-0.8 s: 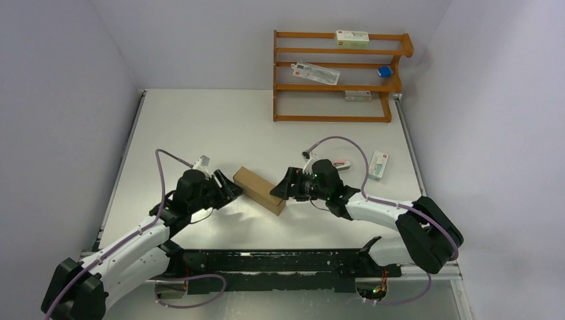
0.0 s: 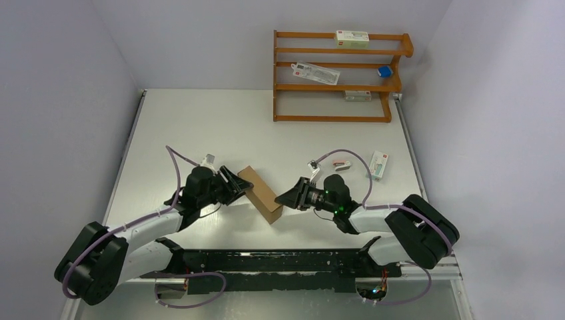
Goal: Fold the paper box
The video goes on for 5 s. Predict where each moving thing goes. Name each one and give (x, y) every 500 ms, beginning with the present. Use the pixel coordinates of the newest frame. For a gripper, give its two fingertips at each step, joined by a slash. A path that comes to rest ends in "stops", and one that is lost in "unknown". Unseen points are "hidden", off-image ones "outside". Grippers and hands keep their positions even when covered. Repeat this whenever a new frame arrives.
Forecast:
robot's right gripper: (276, 199)/(279, 199) (265, 207)/(268, 207) (261, 206)/(270, 204) (260, 212)/(266, 212) (258, 213)/(262, 213) (253, 201)/(263, 201) (257, 169)/(269, 174) (256, 168)/(265, 173) (256, 166)/(262, 171) (256, 167)/(261, 171) (255, 161)/(269, 165)

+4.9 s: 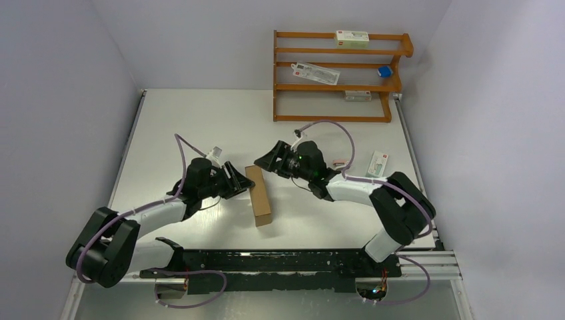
brown cardboard box: (258, 195) (258, 195) (258, 195) (261, 195) (269, 190) (258, 190) (258, 194) (264, 193) stops
robot's left gripper: (246, 188)/(253, 184) (228, 176)/(243, 170) (194, 161)/(218, 158) (186, 161)/(211, 159) (186, 162)/(210, 161) (187, 163)/(211, 161) (190, 164)/(213, 162) (192, 163)/(217, 163) (187, 161)/(212, 162) (168, 166)/(194, 168) (161, 170)/(187, 170)
robot's right gripper: (256, 162)/(267, 166) (255, 175)/(274, 175) (243, 185)/(267, 179) (249, 188)/(264, 184) (268, 179)/(278, 183) (257, 175)/(262, 181) (262, 183)/(269, 194) (268, 182)/(286, 190) (289, 171)/(313, 176) (342, 155)/(369, 164) (350, 165)/(376, 169)

